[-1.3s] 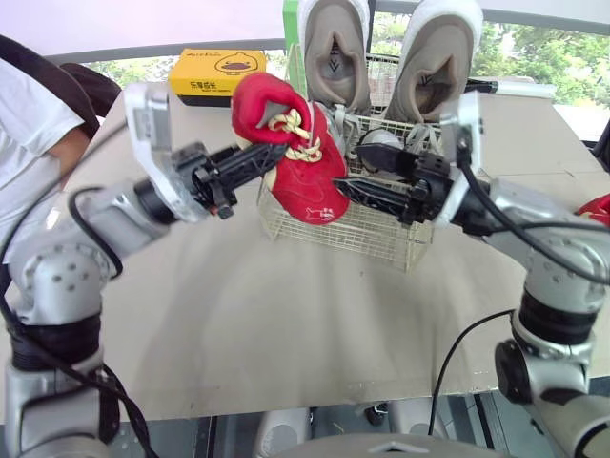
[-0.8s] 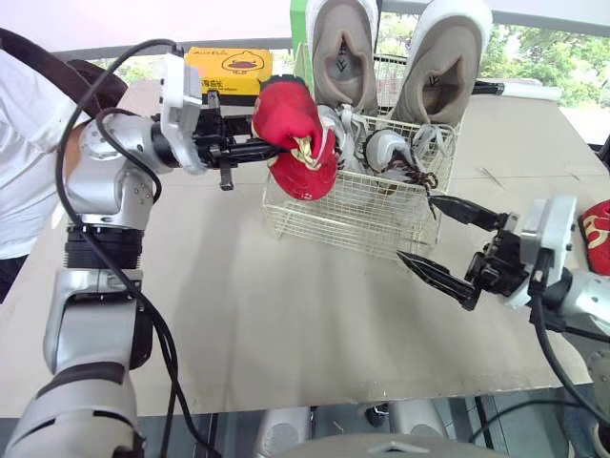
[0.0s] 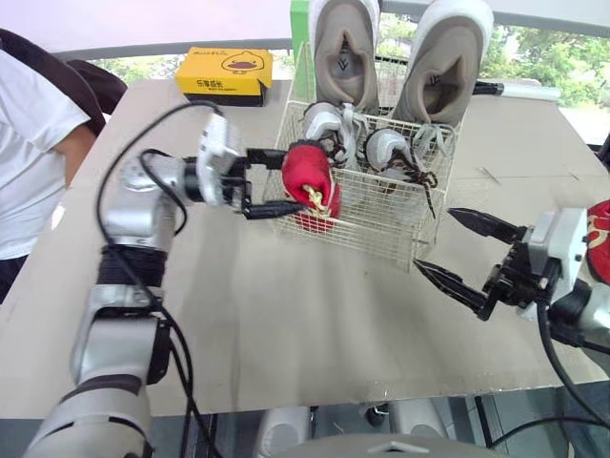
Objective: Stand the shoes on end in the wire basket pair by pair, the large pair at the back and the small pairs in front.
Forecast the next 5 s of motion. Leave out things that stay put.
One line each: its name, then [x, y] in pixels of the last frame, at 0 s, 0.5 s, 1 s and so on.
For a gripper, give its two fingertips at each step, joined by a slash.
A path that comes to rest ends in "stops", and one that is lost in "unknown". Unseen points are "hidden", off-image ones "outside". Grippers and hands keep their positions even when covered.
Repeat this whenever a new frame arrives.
small red shoe: [311, 185] [297, 185] [297, 185] [297, 185] [294, 185] [289, 186] stops
small red shoe: [603, 236] [603, 236] [603, 236] [603, 236] [602, 235] [565, 218] [478, 176] [407, 145] [399, 156] [391, 168] [393, 160]
left gripper: [309, 206]/[303, 157] [285, 215]/[272, 185] [348, 290]/[339, 234] [376, 298]/[365, 237] [391, 302]/[378, 239] [376, 294]/[364, 235] [348, 276]/[334, 226] [325, 263]/[309, 219] [323, 265]/[305, 221] stops
right gripper: [413, 260]/[445, 210] [505, 239]/[550, 216] [565, 241]/[608, 219] outside outside outside outside [414, 162]/[426, 155] [405, 173]/[417, 165] [395, 183]/[408, 175] [397, 175]/[409, 170]

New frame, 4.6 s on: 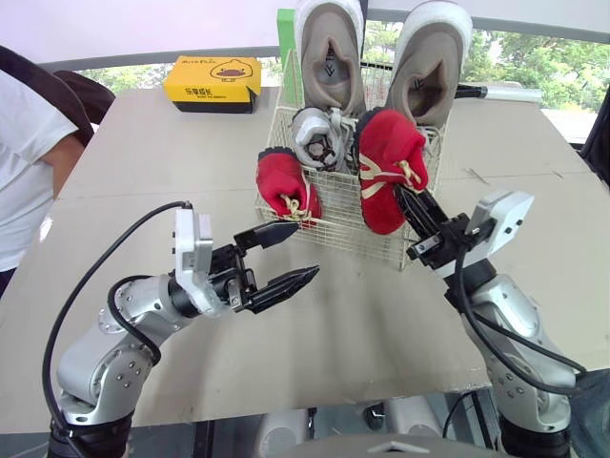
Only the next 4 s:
small red shoe: [289, 186] [289, 186] [289, 186] [289, 186] [289, 186] [289, 186] [293, 186] [299, 185] [306, 184]
small red shoe: [389, 170] [394, 158] [389, 163] [370, 173] [365, 186] [363, 201] [367, 207] [374, 207] [381, 207]
left gripper: [320, 267]/[301, 224] [327, 266]/[305, 223] [342, 275]/[317, 227] [351, 290]/[323, 240] [350, 288]/[320, 239] [346, 281]/[316, 235] [335, 276]/[307, 234] [320, 272]/[294, 234] [304, 269]/[281, 235]
right gripper: [394, 185]/[406, 177] [398, 172]/[410, 168] [393, 176]/[405, 173] [373, 190]/[387, 185] [371, 210]/[397, 192] [376, 231]/[414, 197] [380, 235]/[425, 199] [385, 229]/[431, 199] [390, 222]/[437, 199]

